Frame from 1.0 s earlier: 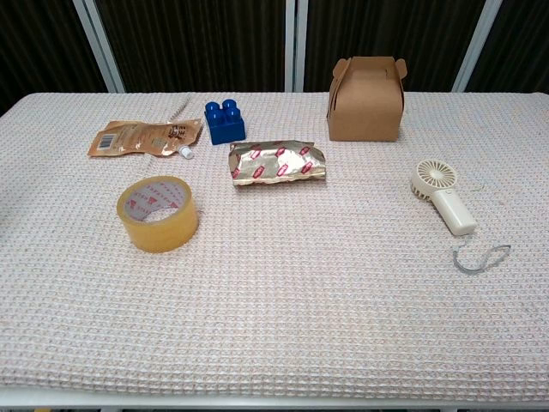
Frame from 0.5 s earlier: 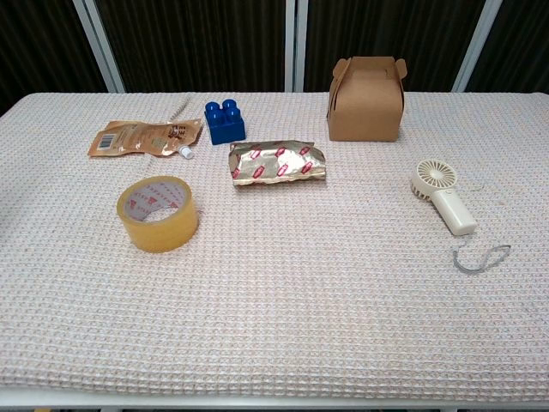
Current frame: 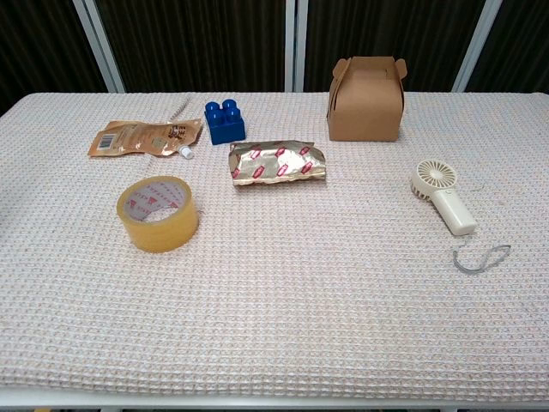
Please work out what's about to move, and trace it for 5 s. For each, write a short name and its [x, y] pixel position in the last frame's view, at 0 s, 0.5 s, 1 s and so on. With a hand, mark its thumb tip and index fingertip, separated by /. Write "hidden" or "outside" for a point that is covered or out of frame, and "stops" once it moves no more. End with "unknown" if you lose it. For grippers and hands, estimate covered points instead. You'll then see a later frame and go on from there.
robot hand: outside outside outside [547, 197]/[502, 152] [517, 231]/[462, 186] [500, 227]/[447, 186] [500, 227]/[447, 187] [501, 234]/[447, 191] [504, 230]/[451, 185] [508, 218]/[456, 173] outside

